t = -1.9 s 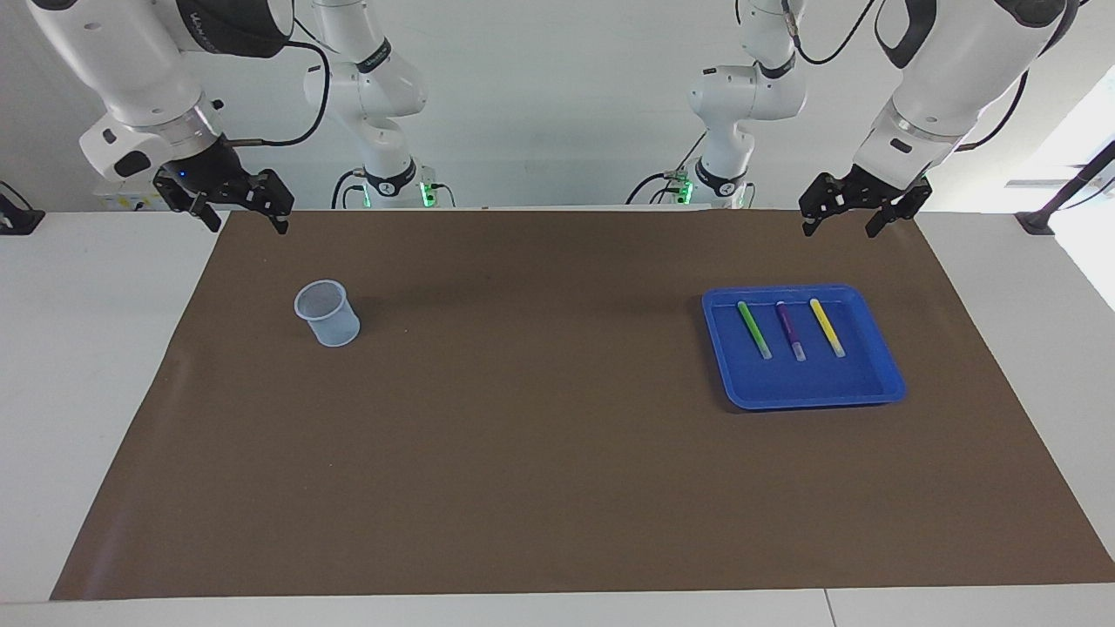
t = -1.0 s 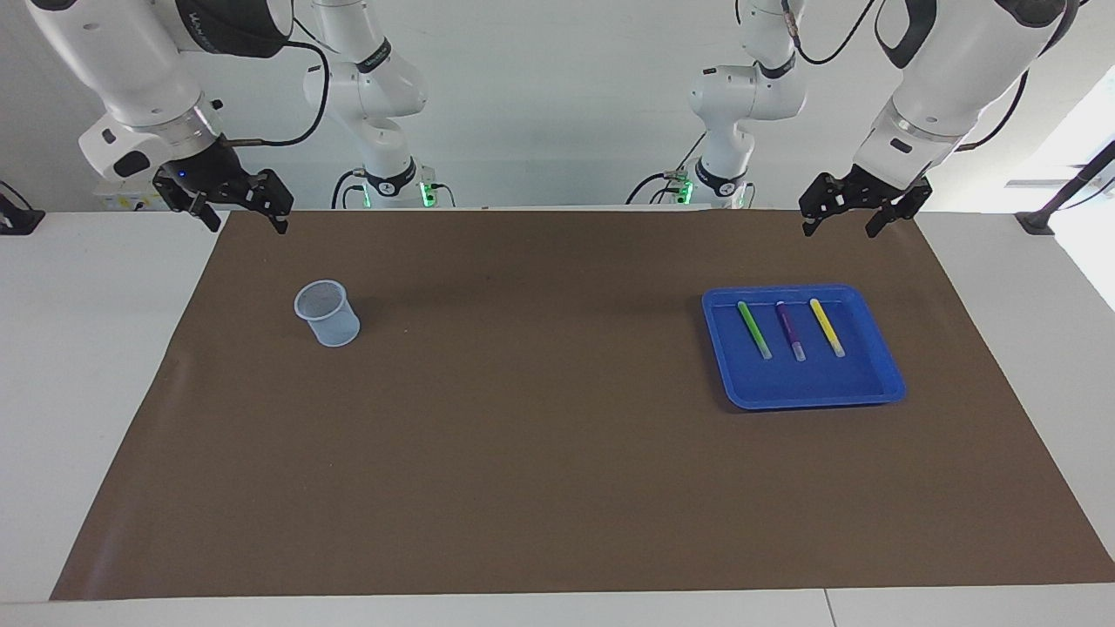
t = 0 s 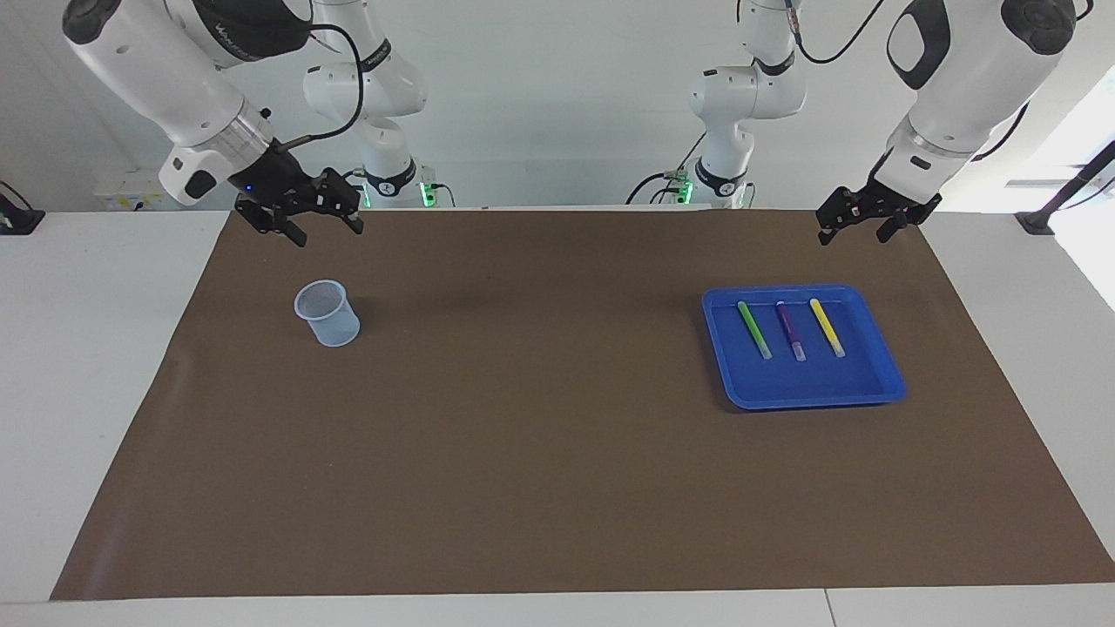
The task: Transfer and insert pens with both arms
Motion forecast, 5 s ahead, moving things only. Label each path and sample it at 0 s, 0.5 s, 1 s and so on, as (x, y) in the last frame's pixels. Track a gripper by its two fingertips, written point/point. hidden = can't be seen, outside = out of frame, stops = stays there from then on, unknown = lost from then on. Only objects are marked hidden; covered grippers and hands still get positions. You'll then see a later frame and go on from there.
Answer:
yellow pen: (828, 327) (828, 327) (828, 327) (828, 327) (828, 327) (828, 327) (829, 327) (832, 329) (827, 325) (775, 312) (692, 293)
robot's left gripper: (835, 244)/(888, 241) (838, 283)/(884, 283) (817, 311)/(858, 311) (813, 325)/(853, 326) (811, 333)/(847, 333) (821, 336)/(841, 337) (828, 337)/(835, 337) (829, 339)/(836, 339) (824, 334)/(832, 333) (751, 319)/(757, 315) (684, 298)/(686, 291)
robot's right gripper: (331, 240)/(380, 226) (415, 241)/(452, 223) (469, 247)/(498, 229) (488, 256)/(517, 238) (487, 256)/(515, 238) (487, 256)/(515, 238) (487, 256)/(515, 238) (487, 256)/(515, 238) (487, 256)/(516, 239) (494, 256)/(524, 237) (511, 256)/(543, 236)

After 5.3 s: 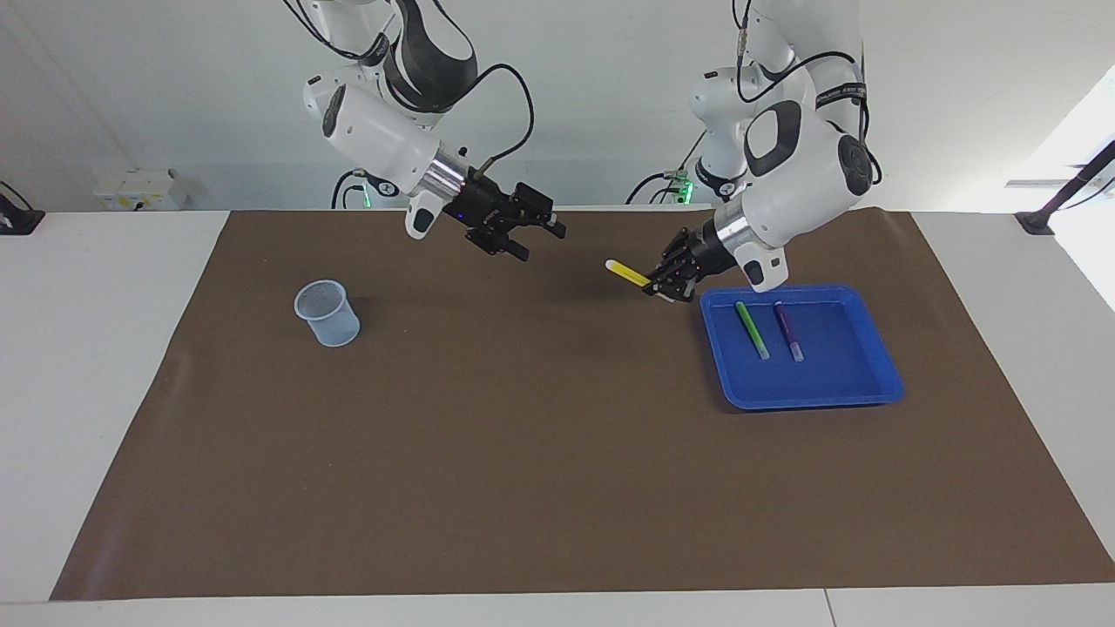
yellow pen: (639, 280) (605, 275) (591, 273) (591, 273) (591, 273) (588, 275) (581, 278) (523, 277) (433, 275) (351, 278) (313, 288)
robot's left gripper: (650, 293)/(650, 285) (609, 285)/(609, 277) (597, 285)/(598, 277) (597, 285)/(597, 277) (596, 285)/(596, 276) (597, 285)/(597, 277) (591, 292)/(591, 258) (612, 303)/(614, 261) (680, 315)/(694, 281) (750, 321)/(783, 302) (786, 332)/(830, 330)
robot's right gripper: (528, 255)/(562, 234) (547, 265)/(581, 245) (552, 265)/(587, 246) (559, 266)/(584, 252) (565, 265)/(581, 256) (571, 264)/(578, 260) (560, 268)/(567, 265) (520, 275)/(527, 272) (402, 263)/(411, 258) (326, 269)/(336, 264) (304, 282)/(313, 277)

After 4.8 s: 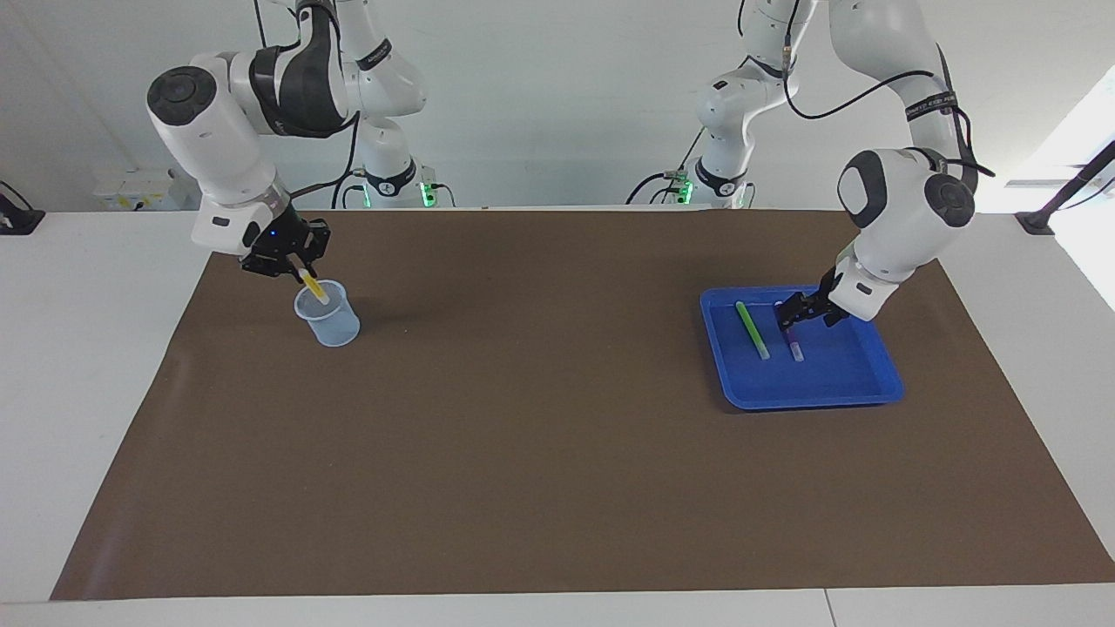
yellow pen: (312, 284) (316, 295) (325, 315) (328, 325) stops
purple pen: (789, 331) (789, 331) (789, 331) (789, 331) (790, 331) (792, 331) (793, 331) (803, 331) (800, 314) (732, 294) (627, 271)
robot's left gripper: (783, 327)/(824, 321) (784, 333)/(829, 337) (778, 340)/(821, 344) (778, 341)/(817, 345) (787, 345)/(809, 347) (792, 346)/(801, 347) (794, 347)/(802, 348) (802, 346)/(811, 347) (788, 324)/(796, 323) (707, 306)/(710, 300) (632, 283)/(633, 275)
robot's right gripper: (302, 278)/(312, 274) (304, 291)/(313, 287) (292, 298)/(330, 282) (314, 275)/(363, 251) (409, 251)/(450, 231) (457, 237)/(493, 223) (482, 237)/(514, 226) (507, 238)/(534, 227) (528, 243)/(555, 232) (529, 253)/(557, 240) (545, 252)/(576, 237)

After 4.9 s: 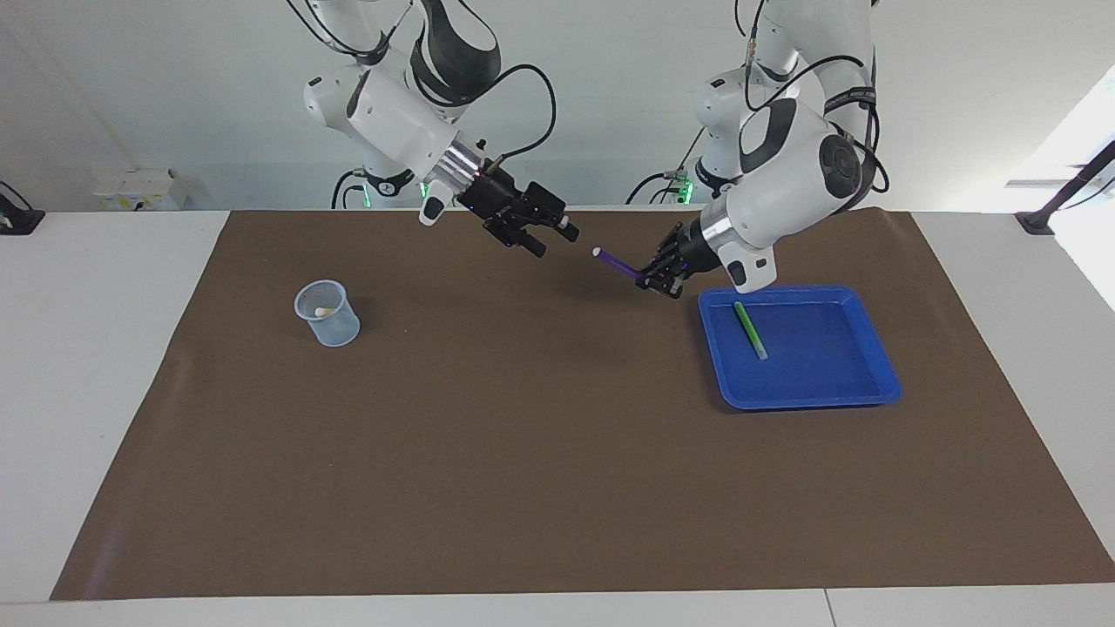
purple pen: (631, 272) (609, 265) (589, 263) (587, 263) (590, 263) (535, 255) (434, 247) (372, 257) (337, 271) (323, 306) (323, 326)
robot's left gripper: (642, 287)/(644, 279) (602, 277)/(604, 269) (597, 276)/(598, 268) (598, 277)/(599, 269) (598, 278)/(600, 268) (596, 282)/(599, 260) (603, 294)/(612, 251) (698, 319)/(720, 291) (759, 327)/(802, 320) (743, 337)/(786, 336) (735, 339)/(775, 338)
robot's right gripper: (544, 252)/(575, 237) (547, 252)/(577, 238) (556, 250)/(582, 237) (568, 250)/(577, 245) (569, 250)/(575, 247) (555, 246)/(562, 243) (422, 237)/(431, 233) (344, 251)/(354, 247) (311, 268)/(320, 264) (314, 284)/(325, 280) (292, 290)/(339, 271)

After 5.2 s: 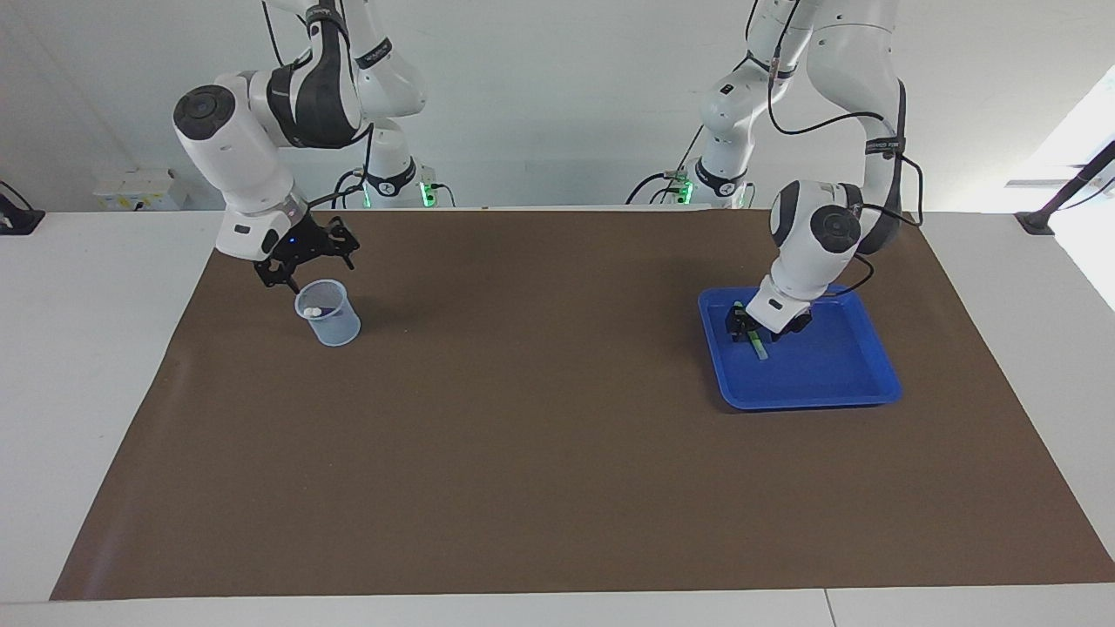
green pen: (749, 329) (749, 329) (750, 330) (753, 331) (766, 327) (723, 297) (628, 267) (588, 265) (578, 264) stops
robot's left gripper: (735, 340)/(773, 339) (740, 343)/(766, 342) (748, 344)/(757, 343) (753, 345)/(761, 344) (779, 331)/(787, 330) (724, 297)/(730, 293) (636, 280)/(637, 272) (596, 279)/(597, 271) (583, 277)/(584, 269) stops
robot's right gripper: (298, 289)/(348, 267) (387, 270)/(430, 248) (429, 254)/(467, 236) (447, 250)/(479, 232) (481, 245)/(512, 227) (489, 243)/(519, 224) (522, 239)/(554, 220) (534, 247)/(563, 231) (544, 256)/(567, 245) (550, 255)/(566, 247) (554, 254)/(561, 251)

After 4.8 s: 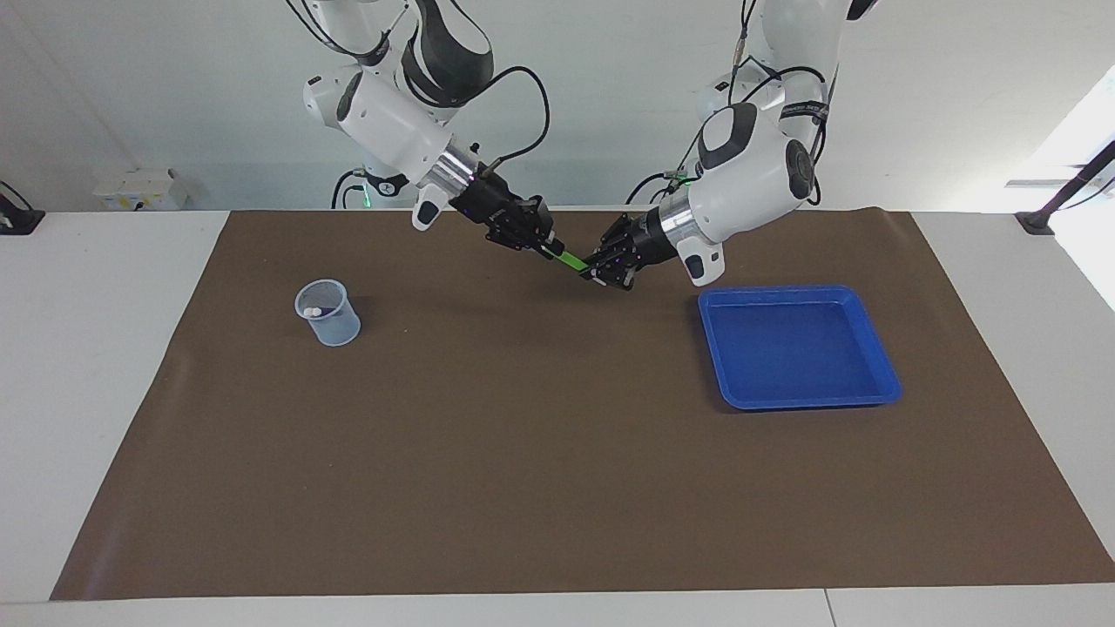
green pen: (577, 263) (574, 263) (490, 253) (410, 248) (346, 259) (314, 274) (323, 280) (336, 307) stops
robot's left gripper: (583, 278)/(584, 270) (579, 279)/(582, 257) (617, 300)/(622, 258) (653, 307)/(678, 276) (658, 307)/(685, 279) (698, 313)/(733, 289) (766, 232)/(818, 225) (772, 218)/(829, 220) stops
robot's right gripper: (554, 254)/(561, 251) (553, 253)/(559, 249) (493, 243)/(501, 240) (375, 244)/(384, 240) (313, 248)/(323, 244) (304, 270)/(314, 266) (309, 275)/(323, 269) (264, 272)/(320, 254) (235, 222)/(297, 211) (225, 235)/(288, 229) (220, 238)/(283, 232)

